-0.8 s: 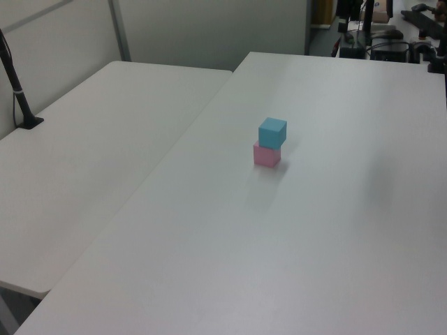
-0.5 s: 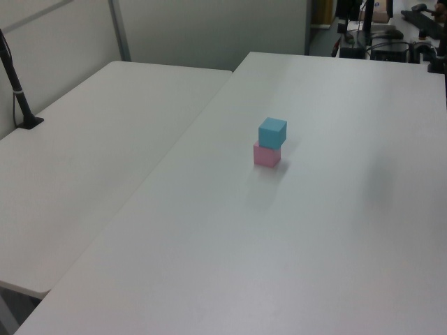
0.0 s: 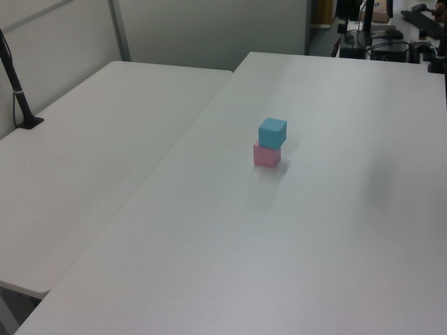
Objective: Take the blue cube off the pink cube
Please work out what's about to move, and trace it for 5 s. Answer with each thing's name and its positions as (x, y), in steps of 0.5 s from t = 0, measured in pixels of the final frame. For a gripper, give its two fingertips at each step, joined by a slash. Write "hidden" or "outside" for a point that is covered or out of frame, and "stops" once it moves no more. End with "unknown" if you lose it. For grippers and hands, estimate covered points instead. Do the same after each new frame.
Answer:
blue cube: (272, 133) (272, 133) (272, 133) (272, 133) (272, 133) (272, 134) (273, 133) (273, 133) (273, 133) (273, 130) (304, 103)
gripper: (353, 21)/(342, 33) (352, 23)/(343, 36) (335, 56)/(332, 67) (301, 92)/(291, 102) (283, 115)/(270, 127) (282, 122)/(270, 136) (282, 122)/(271, 136) (282, 117)/(270, 132) (283, 118)/(271, 133) (281, 121)/(272, 131) (304, 92)/(296, 102)

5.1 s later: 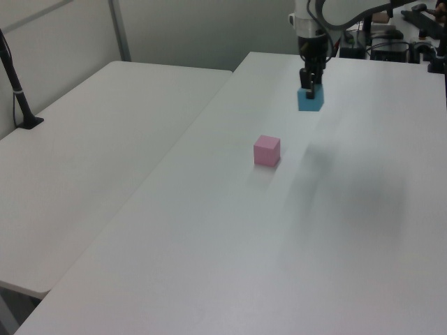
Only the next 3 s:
blue cube: (311, 98) (334, 118) (328, 134) stops
gripper: (314, 89)/(307, 99) (342, 108)/(336, 118) (335, 124)/(329, 134) (336, 116)/(328, 132) (349, 73)/(338, 89) (352, 37)/(336, 49) (349, 34)/(336, 45)

